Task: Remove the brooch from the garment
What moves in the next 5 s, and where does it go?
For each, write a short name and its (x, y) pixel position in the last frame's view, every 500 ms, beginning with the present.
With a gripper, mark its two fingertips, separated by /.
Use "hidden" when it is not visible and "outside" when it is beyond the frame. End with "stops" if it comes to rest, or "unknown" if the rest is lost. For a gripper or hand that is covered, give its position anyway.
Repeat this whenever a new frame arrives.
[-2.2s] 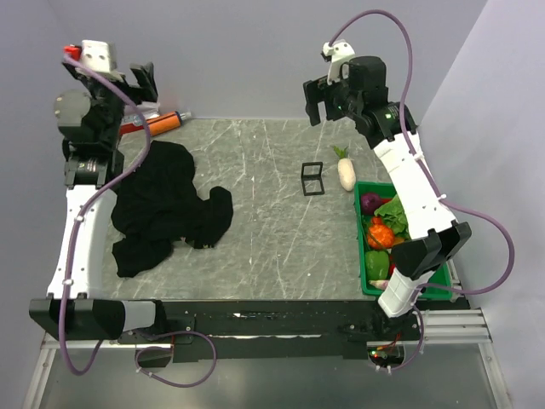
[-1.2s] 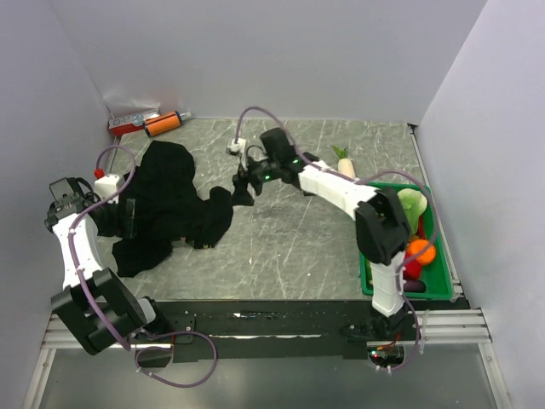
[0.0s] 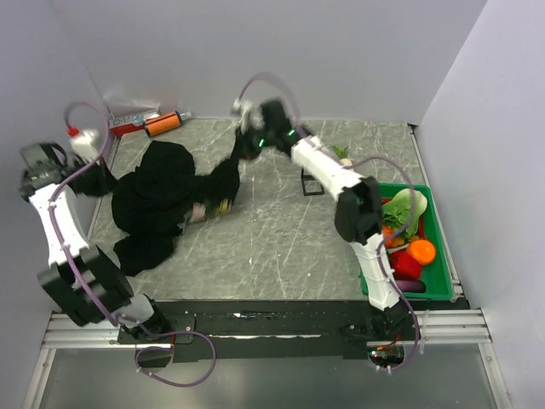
black floral T-shirt: (165, 201) (210, 186) (235, 181) (236, 181) (217, 150) (217, 181) (218, 204) (219, 206) (219, 206) (198, 150) (187, 122)
robot's left gripper: (122, 186)/(122, 186) (162, 183)/(176, 189) (174, 163)/(185, 164) (204, 175)/(204, 175) (109, 93)/(109, 93) (62, 64)/(62, 64) (119, 160)/(149, 168) (163, 195)/(181, 196) (161, 202)/(166, 203) (138, 121)/(138, 121) (64, 80)/(64, 80)
robot's right gripper: (230, 157)/(230, 157) (240, 81)/(240, 81) (240, 102)/(240, 102) (247, 107)/(247, 107) (285, 60)/(285, 60) (296, 40)/(296, 40) (280, 131)/(280, 131) (273, 133)/(273, 133) (275, 139)/(275, 139) (276, 96)/(276, 96) (303, 58)/(303, 58)

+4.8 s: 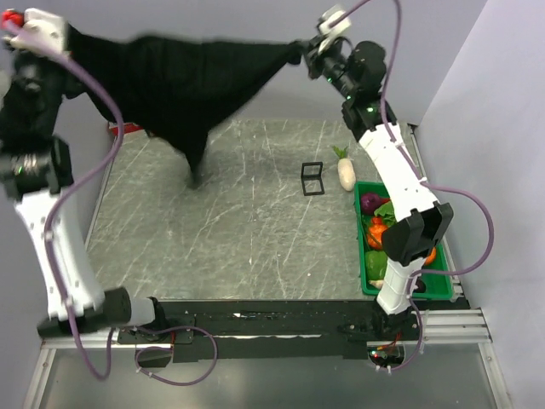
black floral T-shirt: (175, 88) (200, 162) (215, 203) (215, 203) (215, 203) (208, 211) (203, 223) (201, 228) stops
round brooch: hidden hidden (209, 174) (209, 174) (209, 174) (202, 182) (190, 199) (186, 206) stops
robot's left gripper: (63, 35)/(63, 35) (126, 213)/(140, 220) (142, 208)/(167, 213) (145, 186)/(165, 180) (153, 172)/(169, 168) (160, 204)/(161, 204) (128, 222)/(142, 220) (138, 157)/(153, 154) (165, 141)/(182, 141) (165, 144)/(172, 143) (170, 142)/(170, 142)
robot's right gripper: (297, 41)/(297, 41) (292, 187)/(295, 179) (266, 172)/(273, 153) (264, 190)/(273, 176) (276, 201)/(286, 185) (291, 229)/(299, 212) (300, 226)/(302, 221) (298, 220)/(302, 211) (298, 222)/(304, 213) (295, 222)/(300, 212) (293, 225)/(297, 218)

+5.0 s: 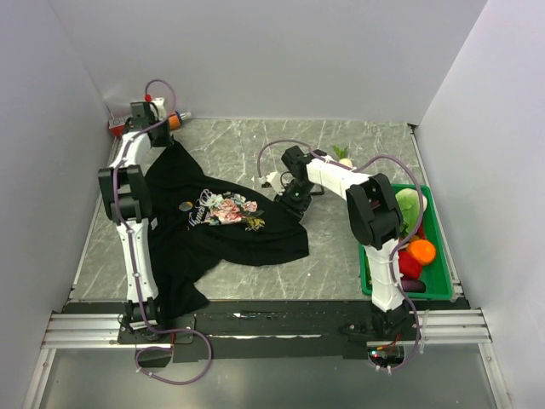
black floral T-shirt: (201, 228) (165, 195) (117, 160) (151, 195) (152, 203) (152, 204) (151, 209) (152, 210) (173, 149) (182, 144) (181, 217)
round brooch: (186, 206) (157, 182) (112, 149) hidden hidden hidden hidden hidden (192, 146) (181, 162) (145, 217)
robot's left gripper: (172, 142)/(172, 142) (89, 68)/(89, 68) (65, 25)/(65, 25) (171, 144)/(171, 144) (123, 244)/(123, 244) (115, 234)/(115, 234) (108, 237)/(108, 237) (103, 234)/(103, 234) (68, 120)/(68, 120) (17, 88)/(17, 88) (64, 130)/(64, 130)
robot's right gripper: (293, 226)/(297, 218) (284, 188)/(284, 188) (275, 129)/(277, 126) (259, 159)/(265, 148) (222, 185)/(230, 168) (175, 209)/(178, 183) (157, 199)/(159, 171) (163, 194)/(163, 194) (221, 82)/(221, 82) (234, 131)/(234, 131) (242, 174)/(243, 161)

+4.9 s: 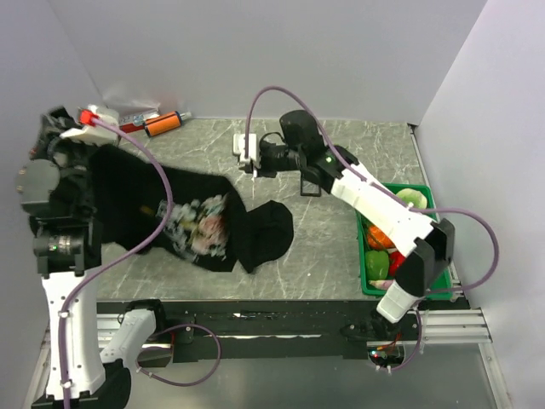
black floral T-shirt: (179, 215) (194, 230) (196, 232) (196, 232) (196, 232) (196, 232) (196, 232) (196, 232) (196, 232) (196, 232) (197, 223)
round brooch: (146, 210) (135, 264) (134, 271) (134, 271) (134, 271) (134, 271) (134, 271) (134, 271) (134, 271) (134, 271) (140, 260)
robot's left gripper: (50, 117)/(50, 117) (134, 197)/(134, 197) (145, 204)/(145, 204) (145, 206)/(145, 206) (145, 206)/(145, 206) (144, 201)/(144, 201) (138, 183)/(138, 183) (142, 185)/(142, 185) stops
robot's right gripper: (240, 170)/(240, 161) (268, 243)/(267, 231) (241, 242)/(245, 233) (239, 228)/(239, 227) (243, 231)/(245, 227) (249, 218)/(249, 218) (247, 190)/(251, 182) (250, 218)/(256, 212) (247, 225)/(253, 219) (251, 229)/(253, 226) (252, 219)/(252, 219)

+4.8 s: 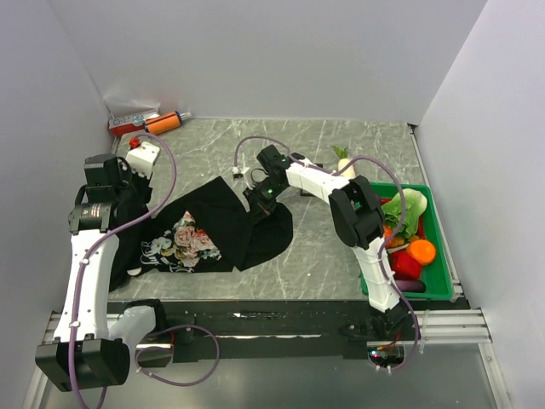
black floral T-shirt: (196, 232) (199, 205) (182, 169) (157, 141) (188, 203) (210, 250) (215, 235) (216, 223) (216, 216) stops
round brooch: (134, 271) (152, 237) (145, 197) (110, 164) (122, 213) (153, 257) (160, 237) (162, 219) (163, 207) stops
robot's left gripper: (142, 189)/(142, 189) (138, 178)/(138, 178) (43, 82)/(43, 82) outside outside (114, 141)/(114, 141) (119, 132)/(119, 132) (120, 109)/(120, 109) (111, 94)/(134, 100) (149, 170)/(170, 177) (161, 212)/(175, 213)
robot's right gripper: (252, 224)/(252, 223) (250, 175)/(250, 175) (308, 51)/(308, 51) (342, 62)/(342, 62) (333, 125)/(333, 125) (292, 160)/(292, 160) (278, 137)/(278, 137) (282, 134)/(282, 134) (276, 136)/(286, 130) (252, 163)/(262, 152) (251, 202)/(259, 192)

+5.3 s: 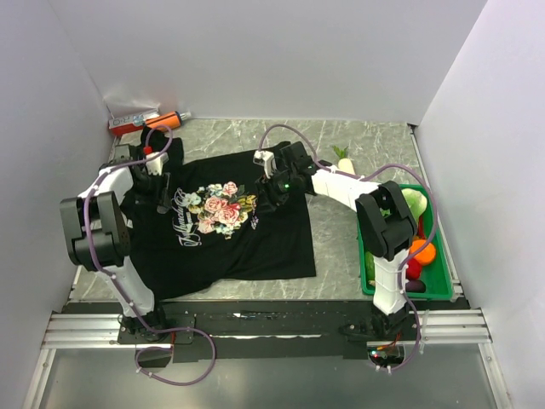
black floral T-shirt: (214, 217) (214, 217) (214, 217) (214, 217) (215, 217) (215, 217) (215, 217) (215, 217) (215, 217) (221, 222) (227, 226)
round brooch: (163, 207) (163, 207) (163, 207) (164, 207) (171, 208) (176, 206) (175, 205) (175, 207) (175, 206) (174, 197) hidden
robot's left gripper: (158, 207)/(172, 208) (155, 205)/(167, 204) (161, 207)/(170, 206) (157, 207)/(169, 207) (167, 210)/(172, 209) (171, 207)/(173, 207) (172, 202)/(178, 201) (171, 206)/(173, 206) (173, 208)/(173, 208) (187, 209)/(187, 209) (231, 234)/(231, 234)

